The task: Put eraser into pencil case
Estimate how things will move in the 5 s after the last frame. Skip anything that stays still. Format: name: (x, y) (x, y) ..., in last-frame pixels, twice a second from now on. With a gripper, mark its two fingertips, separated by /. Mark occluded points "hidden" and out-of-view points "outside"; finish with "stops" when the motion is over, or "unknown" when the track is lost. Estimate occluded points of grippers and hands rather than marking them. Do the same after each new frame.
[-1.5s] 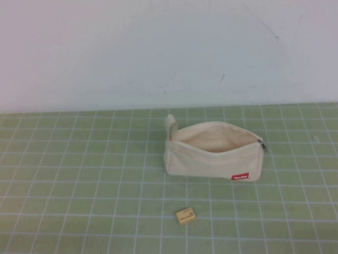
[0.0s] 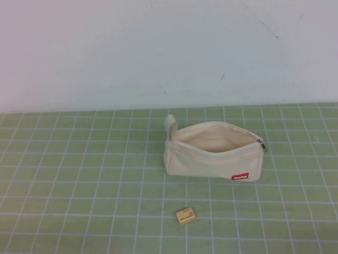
small tan eraser: (186, 216) (186, 216) (186, 216) (186, 216) (186, 216) (186, 216) (186, 216) (186, 216) (186, 216) (186, 217) (191, 201)
robot's left gripper: outside outside outside outside (33, 131)/(33, 131) (145, 173)/(145, 173) (173, 185)/(187, 201) (177, 199)/(192, 216) (184, 200)/(193, 215) (184, 212)/(190, 221) (189, 196)/(194, 203)

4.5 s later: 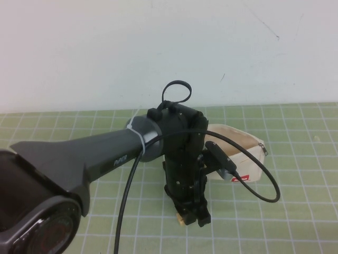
small tan eraser: (186, 217) (191, 201) (209, 166) (228, 131) hidden hidden hidden hidden hidden hidden hidden
robot's left gripper: (184, 212)/(190, 221) (189, 196)/(194, 203) (218, 124)/(224, 131) (223, 125)/(229, 132) (203, 120)/(220, 140) (175, 21)/(177, 22) outside (87, 139)/(87, 139) (94, 205)/(95, 205) outside outside

